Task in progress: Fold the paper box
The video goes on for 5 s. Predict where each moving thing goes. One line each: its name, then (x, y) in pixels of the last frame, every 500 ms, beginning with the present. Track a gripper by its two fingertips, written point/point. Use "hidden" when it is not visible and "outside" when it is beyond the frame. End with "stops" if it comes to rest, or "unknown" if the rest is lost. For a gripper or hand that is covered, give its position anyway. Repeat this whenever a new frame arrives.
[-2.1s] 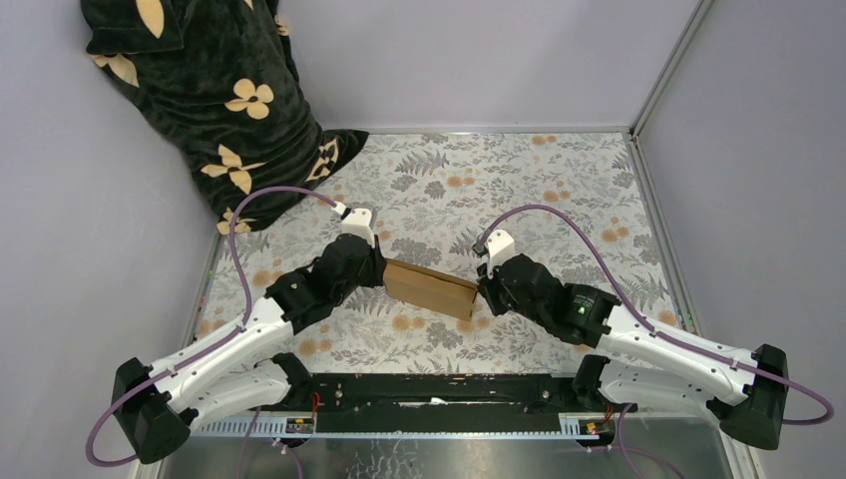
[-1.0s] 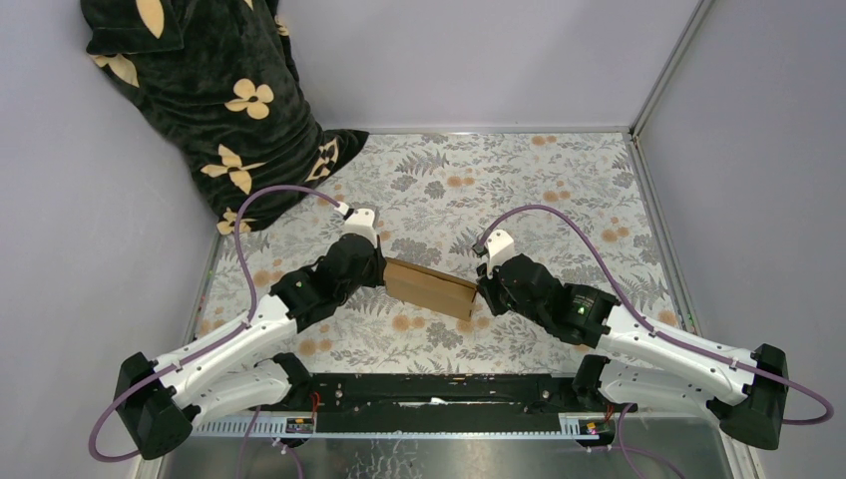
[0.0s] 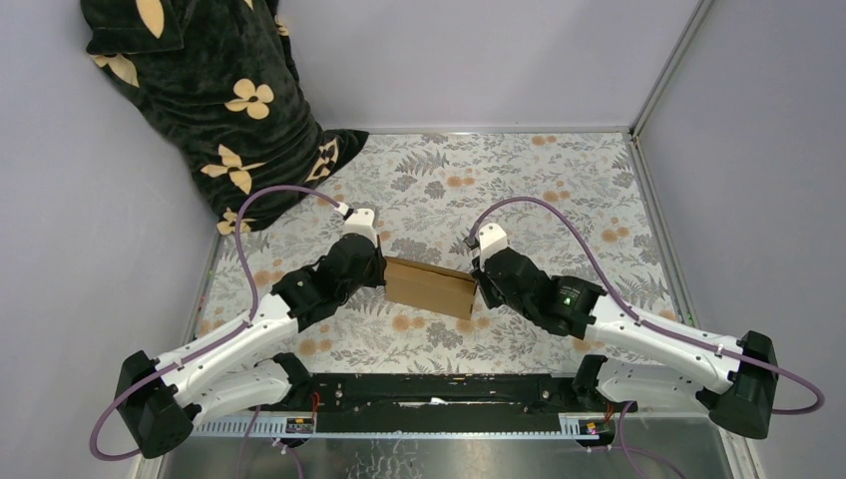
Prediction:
robot's left gripper: (385, 262)/(386, 262) (387, 263)/(387, 263) (387, 268)/(387, 268) (384, 268)/(385, 268) (385, 272)/(385, 272) (383, 273)/(384, 273) (381, 274)/(382, 274) (380, 274)/(381, 274) (380, 274)/(380, 274) (381, 278)/(381, 278) (382, 282)/(382, 282)
robot's right gripper: (479, 279)/(479, 279) (479, 274)/(479, 274) (477, 275)/(477, 275) (474, 275)/(474, 275) (472, 278)/(472, 278) (471, 277)/(471, 277) (468, 276)/(468, 276) (467, 276)/(467, 276) (466, 276)/(466, 276) (460, 287)/(460, 287) (459, 288)/(459, 288)

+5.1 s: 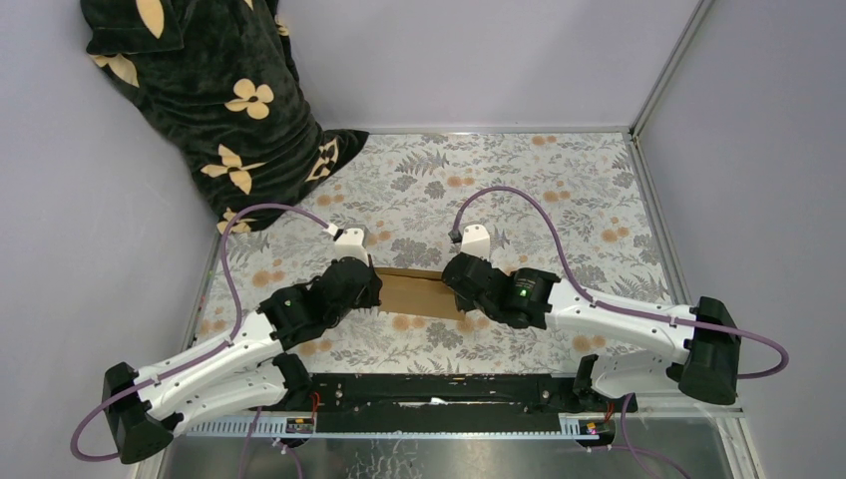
robot's right gripper: (458, 289)/(458, 289) (451, 290)/(461, 287) (446, 287)/(466, 279) (440, 287)/(460, 277) (422, 302)/(434, 295) (420, 308)/(433, 303) (436, 304)/(450, 298) stops

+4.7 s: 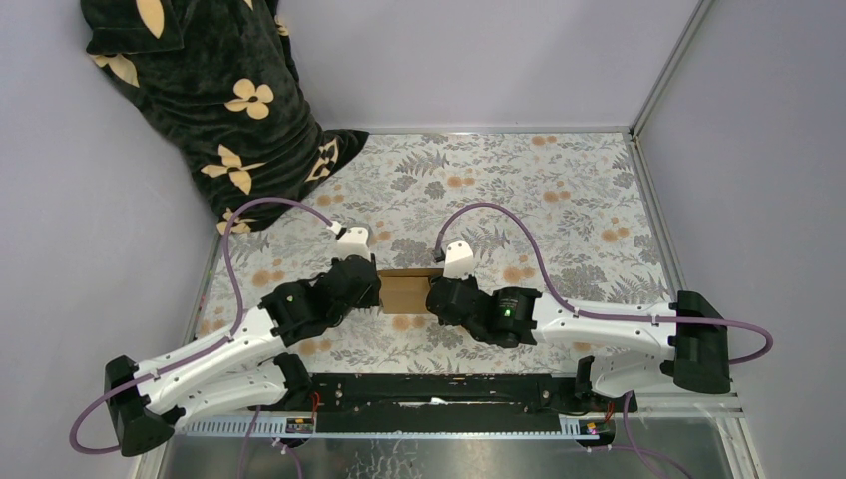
robot's right gripper: (438, 300)/(454, 294) (438, 301)/(454, 295) (439, 303)/(455, 297) (441, 304)/(456, 298) (441, 304)/(456, 298) (441, 304)/(456, 298) (441, 306)/(456, 300) (439, 299)/(455, 293) (461, 264)/(479, 261) (470, 268)/(487, 265) (471, 283)/(483, 281)

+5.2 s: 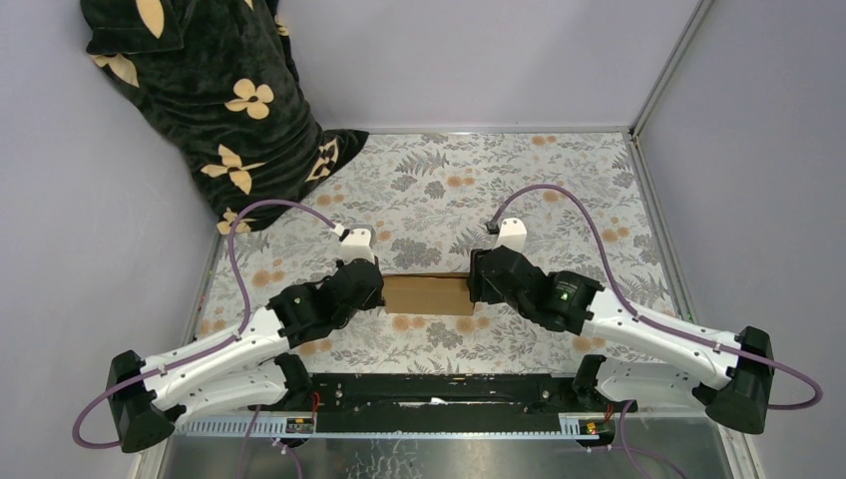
brown cardboard box: (428, 294) (431, 294) (433, 292) (441, 287) (449, 283) (452, 280) (455, 278) (455, 278) (460, 280) stops
robot's left gripper: (383, 282)/(383, 282) (385, 283)/(385, 283) (388, 282)/(388, 282) (397, 280)/(397, 280) (407, 277)/(407, 277) (412, 274)/(412, 274) (412, 271)/(412, 271) (413, 271)/(413, 271) (420, 272)/(420, 272) stops
robot's right gripper: (468, 280)/(490, 277) (465, 276)/(497, 274) (465, 270)/(499, 270) (477, 268)/(510, 270) (484, 260)/(513, 259) (482, 257)/(514, 255) (488, 239)/(521, 239) (484, 238)/(516, 237) (492, 248)/(522, 250) (492, 254)/(519, 258) (492, 258)/(518, 262)

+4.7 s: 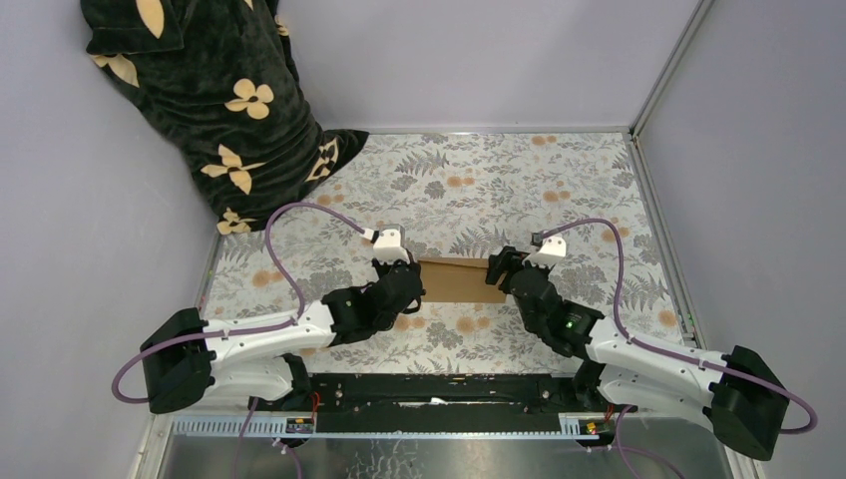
brown cardboard box: (461, 281) (461, 282) (459, 284) (460, 284) (461, 284) (463, 287) (462, 293) (461, 297) (460, 300) (454, 305) (449, 309)
robot's left gripper: (420, 270)/(420, 270) (413, 275)/(420, 275) (409, 285)/(420, 285) (415, 288)/(416, 288) (421, 279)/(421, 279) (409, 271)/(424, 269) (395, 286)/(422, 281) (398, 322)/(430, 328) (397, 324)/(433, 330) (389, 303)/(389, 303) (413, 281)/(413, 281)
robot's right gripper: (492, 257)/(518, 261) (491, 258)/(517, 263) (488, 257)/(514, 262) (486, 256)/(511, 262) (492, 260)/(515, 267) (493, 266)/(517, 276) (492, 272)/(516, 282) (492, 273)/(516, 282) (489, 275)/(513, 284) (482, 279)/(507, 287) (480, 284)/(505, 292)

